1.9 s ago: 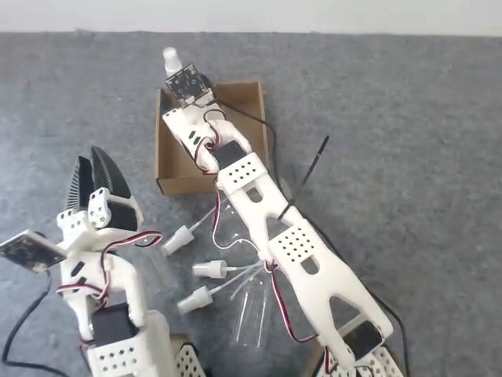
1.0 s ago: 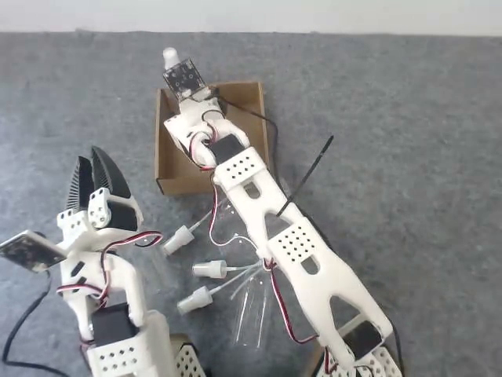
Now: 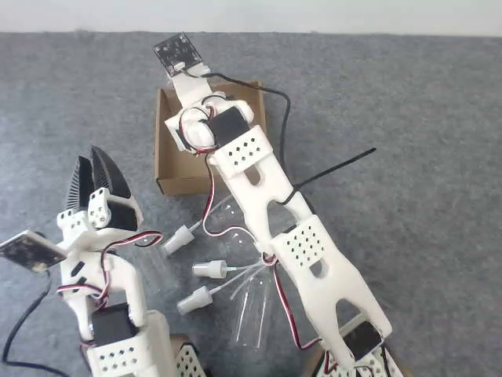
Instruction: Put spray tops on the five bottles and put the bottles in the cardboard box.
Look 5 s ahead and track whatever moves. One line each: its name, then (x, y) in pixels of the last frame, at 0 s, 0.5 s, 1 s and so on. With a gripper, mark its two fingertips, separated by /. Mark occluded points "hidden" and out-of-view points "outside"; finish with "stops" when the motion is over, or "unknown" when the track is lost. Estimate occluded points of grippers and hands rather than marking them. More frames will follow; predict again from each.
clear plastic bottle: (253, 309) (253, 309) (253, 309) (253, 309) (253, 309) (253, 309) (253, 309) (253, 309) (253, 309) (260, 310) (266, 312)
right gripper: (181, 129)/(224, 108) (183, 143)/(226, 121) (185, 144)/(229, 122) (200, 159)/(244, 137) (219, 189)/(263, 167) (241, 233)/(283, 210) (257, 263)/(298, 240) (249, 287)/(288, 265) (246, 294)/(283, 273) (246, 298)/(283, 280) (246, 302)/(284, 286)

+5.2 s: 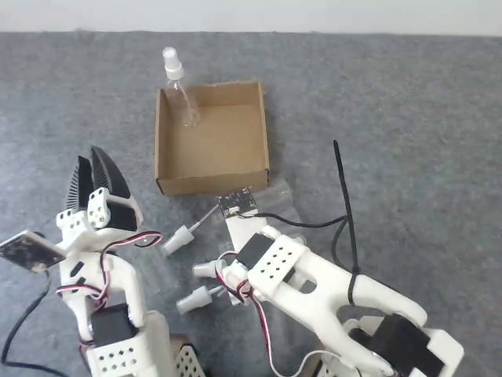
clear plastic bottle: (268, 313) (270, 314) (272, 310) (272, 298) (278, 279) (294, 236) (306, 216) (313, 207) (315, 202) stops
left gripper: (80, 156)/(92, 146) (81, 156)/(92, 146) (81, 156)/(93, 146) (81, 156)/(93, 146) (81, 156)/(93, 146) (87, 159)/(103, 148) (117, 171)/(148, 159) (135, 169)/(164, 165) (155, 182)/(187, 178) (166, 217)/(195, 223) (166, 237)/(190, 251)
right gripper: (246, 304)/(284, 288) (250, 304)/(282, 289) (250, 297)/(282, 283) (247, 283)/(285, 268) (251, 257)/(291, 245) (272, 210)/(315, 202) (290, 191)/(333, 186) (300, 181)/(341, 180) (301, 176)/(341, 175) stops

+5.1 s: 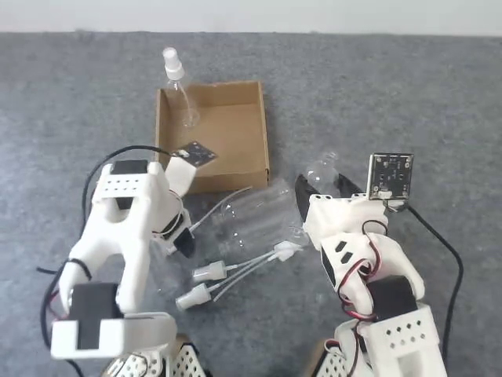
clear plastic bottle: (314, 200) (314, 200) (314, 200) (314, 200) (314, 200) (314, 200) (314, 200) (314, 200) (314, 200) (311, 202) (304, 207)
white spray top with tube: (193, 228) (184, 210) (183, 208) (181, 206) (181, 206) (181, 206) (182, 217) (180, 229) (164, 227) (145, 210) (141, 187)
left gripper: (166, 240)/(189, 255) (135, 221)/(156, 233) (127, 203)/(152, 201) (122, 190)/(150, 177) (129, 198)/(156, 182) (137, 206)/(162, 187) (138, 217)/(160, 198) (138, 224)/(152, 209) (127, 217)/(137, 205) (105, 192)/(115, 181) (92, 157)/(102, 148)
right gripper: (300, 174)/(339, 173) (300, 174)/(339, 173) (300, 174)/(339, 173) (300, 174)/(339, 173) (300, 174)/(339, 173) (300, 174)/(339, 173) (300, 174)/(339, 173) (300, 174)/(339, 173) (300, 174)/(339, 173) (297, 177)/(335, 174) (287, 186)/(325, 179)

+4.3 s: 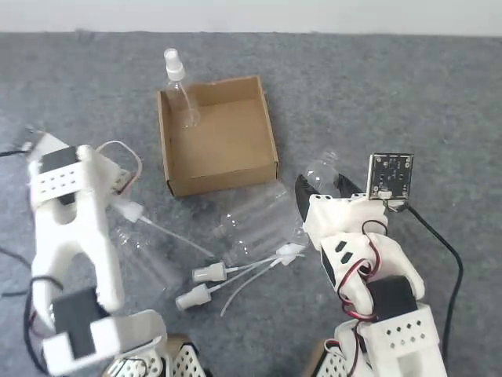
clear plastic bottle: (314, 200) (307, 205) (300, 209) (293, 214) (298, 214) (298, 213) (288, 211) (283, 207) (280, 207) stops
white spray top with tube: (146, 220) (142, 196) (139, 173) (136, 149) (163, 152) (185, 156) (201, 159) (202, 163) (189, 152) (189, 141) (214, 156)
left gripper: (111, 206)/(121, 195) (97, 171)/(107, 162) (83, 136)/(94, 128) (70, 101)/(81, 95) (98, 97)/(110, 92) (123, 95)/(135, 91) (142, 98)/(154, 94) (143, 103)/(154, 98) (122, 97)/(131, 92) (122, 90)/(131, 85) (161, 102)/(170, 98)
right gripper: (300, 174)/(339, 173) (291, 182)/(329, 177) (281, 191)/(319, 181) (271, 200)/(309, 185) (275, 203)/(311, 183) (272, 204)/(307, 180) (260, 202)/(294, 178) (257, 198)/(288, 172) (253, 201)/(283, 174) stops

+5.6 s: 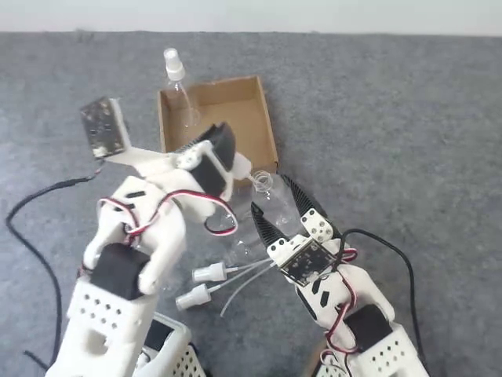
clear plastic bottle: (279, 207) (279, 207) (279, 207) (279, 208) (278, 209) (278, 209) (278, 209) (278, 209) (279, 208) (282, 203) (280, 183)
white spray top with tube: (253, 179) (268, 185) (267, 186) (266, 185) (264, 186) (264, 188) (264, 188) (264, 188) (266, 186) (271, 178) (271, 156)
left gripper: (215, 125)/(225, 122) (250, 133)/(260, 133) (255, 135)/(266, 137) (254, 143)/(286, 146) (244, 149)/(291, 156) (226, 151)/(275, 158) (200, 153)/(234, 157) (160, 164)/(167, 164) (151, 173)/(158, 173) (122, 170)/(127, 168) (99, 168)/(105, 166)
right gripper: (252, 202)/(282, 174) (253, 202)/(282, 174) (252, 203)/(282, 175) (251, 204)/(281, 176) (251, 204)/(281, 176) (251, 204)/(281, 176) (251, 204)/(281, 176) (251, 203)/(281, 176) (252, 203)/(282, 175) (254, 195)/(288, 167) (251, 172)/(288, 143)

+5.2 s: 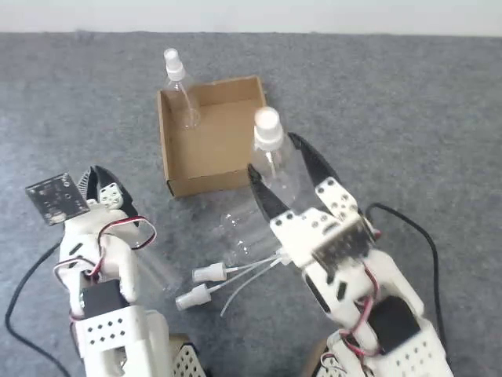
clear plastic bottle: (279, 175) (251, 147) (218, 121) (189, 102) (184, 106) (182, 112) (182, 116) (183, 119) (183, 122) (188, 132) (192, 142)
white spray top with tube: (271, 147) (240, 120) (205, 95) (177, 78) (175, 81) (173, 89) (172, 93) (172, 96) (172, 99) (180, 113) (189, 126)
right gripper: (249, 163)/(289, 133) (222, 140)/(259, 109) (189, 115)/(223, 86) (170, 103)/(198, 75) (165, 104)/(194, 80) (161, 108)/(190, 87) (161, 111)/(189, 90) (162, 114)/(190, 92) (162, 116)/(191, 94) (166, 124)/(199, 98) (169, 130)/(208, 102)

